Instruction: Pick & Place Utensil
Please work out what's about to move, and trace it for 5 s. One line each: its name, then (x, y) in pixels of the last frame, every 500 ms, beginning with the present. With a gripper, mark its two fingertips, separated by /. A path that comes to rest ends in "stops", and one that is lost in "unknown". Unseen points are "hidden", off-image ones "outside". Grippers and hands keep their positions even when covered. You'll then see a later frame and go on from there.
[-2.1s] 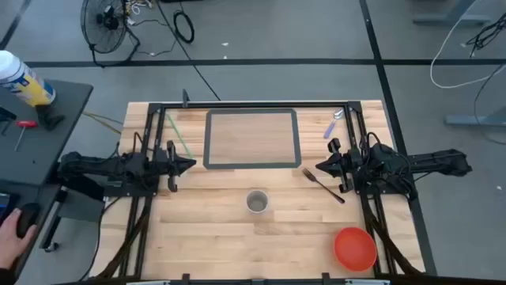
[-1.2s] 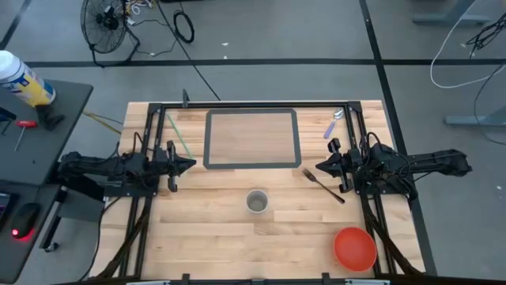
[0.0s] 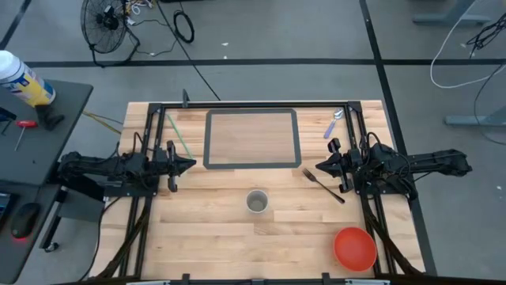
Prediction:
robot's left gripper: (197, 162)/(197, 162) (197, 162)/(197, 162) (194, 158)/(194, 158) (198, 164)/(198, 164) (204, 171)/(204, 171) (206, 178)/(206, 178) (209, 180)/(209, 180) stops
robot's right gripper: (316, 167)/(316, 166) (316, 167)/(316, 166) (315, 161)/(315, 160) (317, 164)/(317, 163) (301, 182)/(301, 182) (287, 199)/(285, 191) (274, 208)/(275, 189) (264, 214)/(264, 194) (253, 216)/(252, 196) (247, 216)/(246, 196) (246, 215)/(245, 197)

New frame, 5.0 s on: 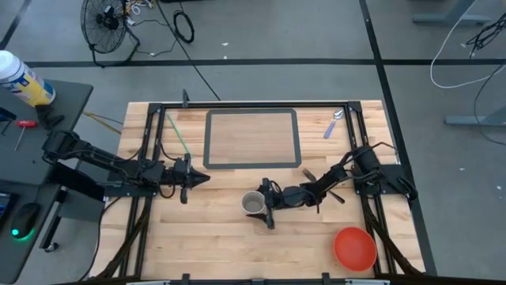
gray cup: (253, 203) (263, 167) (273, 132) (282, 103) (283, 101) (283, 102) (284, 103) (282, 104) (278, 111) (276, 121) (274, 128)
robot's left gripper: (211, 177)/(211, 178) (211, 176)/(211, 177) (211, 175)/(211, 175) (211, 175)/(211, 175) (211, 174)/(211, 174) (211, 172)/(211, 172) (211, 151)/(211, 152) (225, 135)/(225, 135) (233, 131)/(233, 131) (234, 125)/(234, 125) (235, 126)/(235, 126)
robot's right gripper: (246, 215)/(245, 197) (250, 152)/(260, 137) (265, 112)/(278, 105) (272, 105)/(286, 101) (274, 105)/(288, 102) (274, 105)/(287, 100) (275, 105)/(288, 101) (274, 106)/(288, 102) (269, 110)/(282, 104) (266, 128)/(277, 119) (265, 134)/(276, 124)

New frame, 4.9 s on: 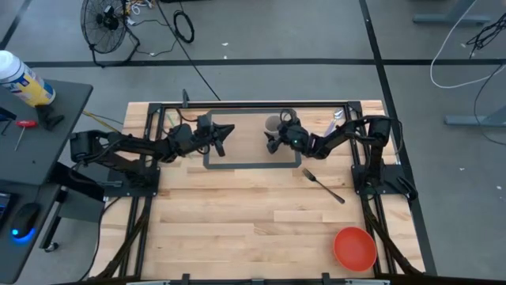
gray cup: (274, 127) (274, 130) (275, 131) (279, 124) (282, 117) (286, 111) (288, 106) stops
robot's right gripper: (265, 133)/(276, 123) (264, 137)/(276, 126) (266, 138)/(277, 126) (269, 139)/(280, 127) (272, 130)/(284, 120) (279, 109)/(293, 104) (281, 106)/(295, 103) (280, 107)/(295, 103) (279, 112)/(295, 106) (282, 120)/(297, 112) (288, 128)/(302, 119)

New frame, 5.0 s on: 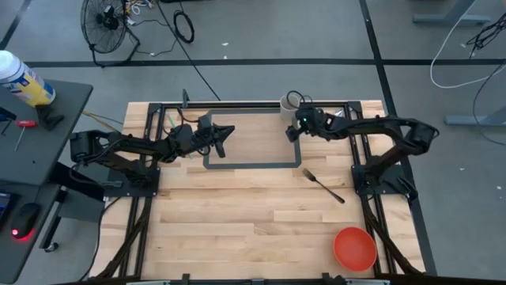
red bowl: (355, 249) (355, 249) (355, 249) (355, 249) (355, 249) (355, 250) (356, 251) (352, 251) (342, 249) (311, 230) (279, 210)
robot's right gripper: (288, 128)/(302, 119) (287, 152)/(298, 140) (301, 185)/(307, 168) (325, 217)/(324, 198) (344, 237)/(340, 219) (343, 240)/(338, 225) (344, 237)/(342, 230) (344, 235)/(344, 233) (333, 228)/(333, 228) (302, 211)/(302, 211) (271, 190)/(271, 190)

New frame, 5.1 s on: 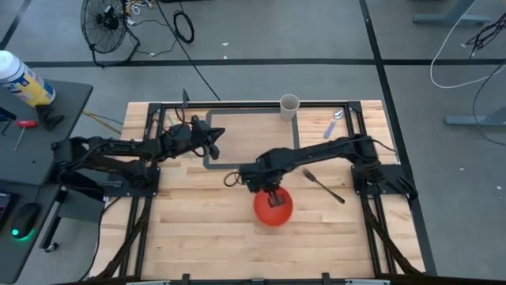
red bowl: (273, 206) (263, 206) (258, 206) (257, 205) (257, 205) (257, 205) (257, 205) (257, 205) (257, 205) (256, 204) (254, 187)
robot's right gripper: (268, 188)/(268, 187) (263, 186)/(263, 185) (260, 189)/(261, 187) (264, 185)/(265, 175) (277, 210)/(273, 197) (268, 227)/(262, 216) (268, 234)/(261, 222) (272, 227)/(265, 218) (270, 225)/(266, 219) (268, 222)/(267, 221) (262, 209)/(262, 209)

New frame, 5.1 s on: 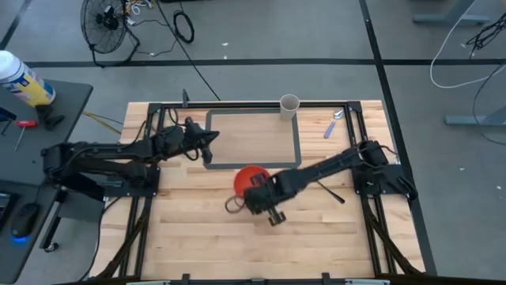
red bowl: (253, 184) (251, 152) (251, 124) (250, 123) (248, 122) (249, 124) stops
robot's right gripper: (260, 202)/(260, 201) (257, 173)/(257, 173) (253, 143)/(253, 143) (249, 139)/(249, 139) (250, 142)/(250, 142) (250, 145)/(250, 142) (249, 142)/(249, 134) (266, 159)/(266, 148) (296, 191)/(298, 181) (314, 190)/(319, 183) (319, 187)/(323, 183)

